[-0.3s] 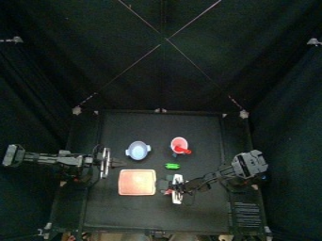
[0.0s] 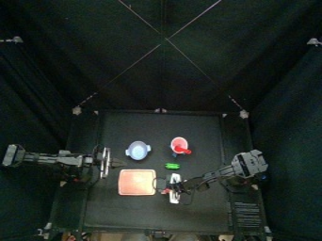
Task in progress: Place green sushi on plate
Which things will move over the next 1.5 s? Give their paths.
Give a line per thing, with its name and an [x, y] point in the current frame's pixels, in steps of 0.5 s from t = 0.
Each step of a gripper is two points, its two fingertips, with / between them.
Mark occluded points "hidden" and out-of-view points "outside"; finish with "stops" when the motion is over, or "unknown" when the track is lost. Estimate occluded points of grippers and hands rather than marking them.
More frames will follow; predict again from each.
small red and pink toy food: [166, 190] [151, 186] [142, 185] [139, 186]
right gripper: [164, 192]/[164, 186] [149, 188]/[149, 182] [140, 187]/[140, 181] [138, 187]/[138, 182]

